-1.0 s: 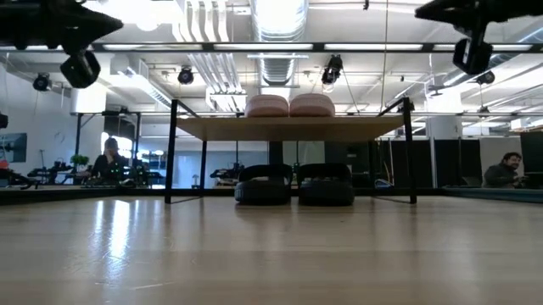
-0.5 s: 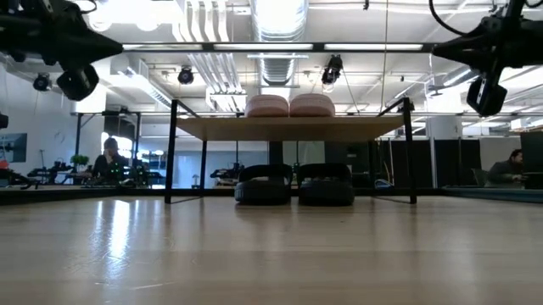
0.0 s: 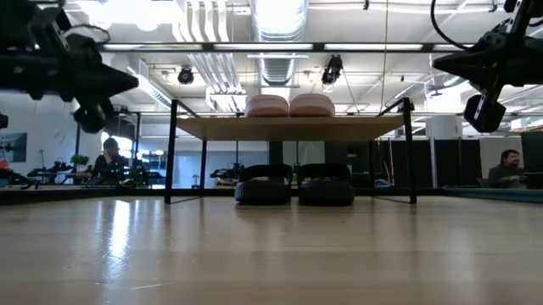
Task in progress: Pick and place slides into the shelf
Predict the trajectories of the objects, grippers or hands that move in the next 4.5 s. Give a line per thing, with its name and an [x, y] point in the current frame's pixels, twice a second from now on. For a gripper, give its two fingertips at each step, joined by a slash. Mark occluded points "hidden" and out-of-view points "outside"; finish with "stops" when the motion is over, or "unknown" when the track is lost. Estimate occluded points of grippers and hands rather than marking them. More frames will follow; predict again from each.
robot's right gripper: [434, 65]/[434, 65] [432, 68]/[432, 68] [470, 7]/[470, 7] outside [472, 15]/[472, 15] [458, 59]/[458, 59] [432, 76]/[432, 76] stops

